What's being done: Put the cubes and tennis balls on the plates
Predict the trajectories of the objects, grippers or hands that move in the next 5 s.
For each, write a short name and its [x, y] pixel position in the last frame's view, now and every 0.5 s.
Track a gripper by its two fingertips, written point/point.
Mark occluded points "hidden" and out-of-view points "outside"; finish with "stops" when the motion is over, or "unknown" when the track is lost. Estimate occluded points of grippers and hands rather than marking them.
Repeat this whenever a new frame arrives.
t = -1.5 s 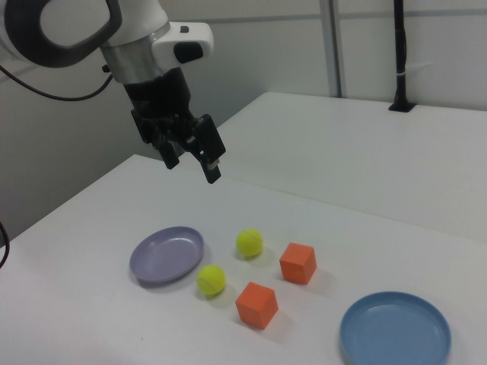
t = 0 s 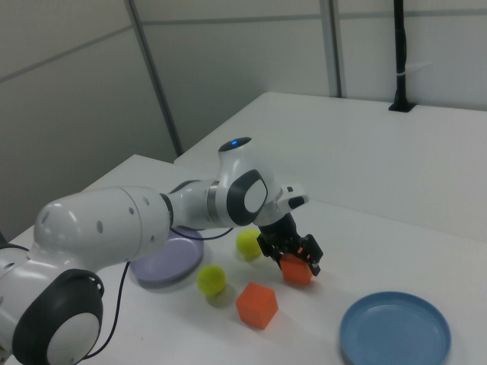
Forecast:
orange cube: [298, 265] [338, 262] [378, 260] [396, 303] [409, 337] stops
orange cube: [256, 305] [256, 305] [256, 305] [256, 305] [256, 305] [265, 304] [306, 302] [347, 299] [375, 303] [384, 313] [384, 313]
gripper: [316, 273]/[286, 269] [319, 262]/[299, 260] [393, 271]/[369, 265] [424, 316]/[387, 306] [345, 262]/[310, 258] [271, 281]/[239, 283] [271, 314]/[239, 315] [313, 295]/[290, 293] [392, 315]/[356, 308] [355, 267]/[319, 260] [276, 225]/[244, 224]

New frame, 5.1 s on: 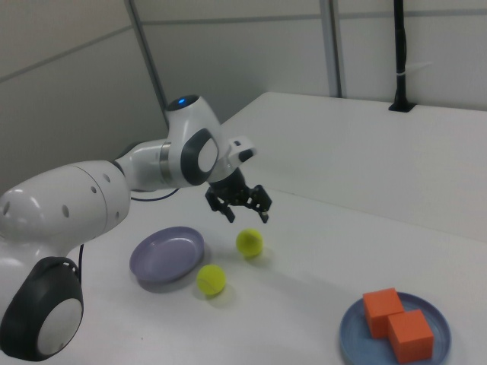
yellow tennis ball: [250, 243] [250, 243] [239, 241] [213, 236] [188, 232] [167, 240] [146, 251] stops
yellow tennis ball: [211, 280] [211, 280] [211, 280] [211, 280] [211, 280] [211, 280] [211, 280] [211, 280] [206, 257] [194, 251] [179, 256]
gripper: [265, 221]/[235, 221] [255, 231]/[227, 234] [262, 238]/[234, 243] [253, 236]/[233, 239] [201, 231]/[180, 233] [192, 230]/[165, 230] [221, 257]/[190, 260] [227, 280]/[196, 286] [227, 268]/[205, 272] [189, 237]/[167, 241] [184, 208]/[155, 210]

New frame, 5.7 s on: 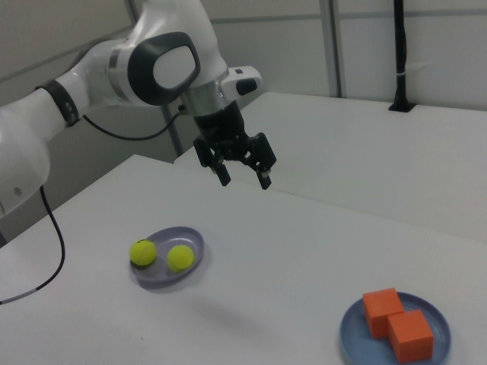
gripper: [266, 186]/[229, 183] [249, 192]/[212, 186] [248, 199]/[214, 187] [241, 196]/[207, 183] stops

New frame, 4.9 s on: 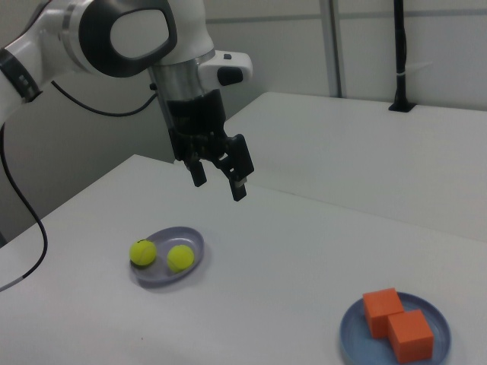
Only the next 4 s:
gripper: [240, 197]/[204, 184] [240, 197]/[204, 184] [241, 196]/[205, 183] [255, 205]/[220, 189] [256, 205]/[220, 189] [260, 206]/[224, 189] stops

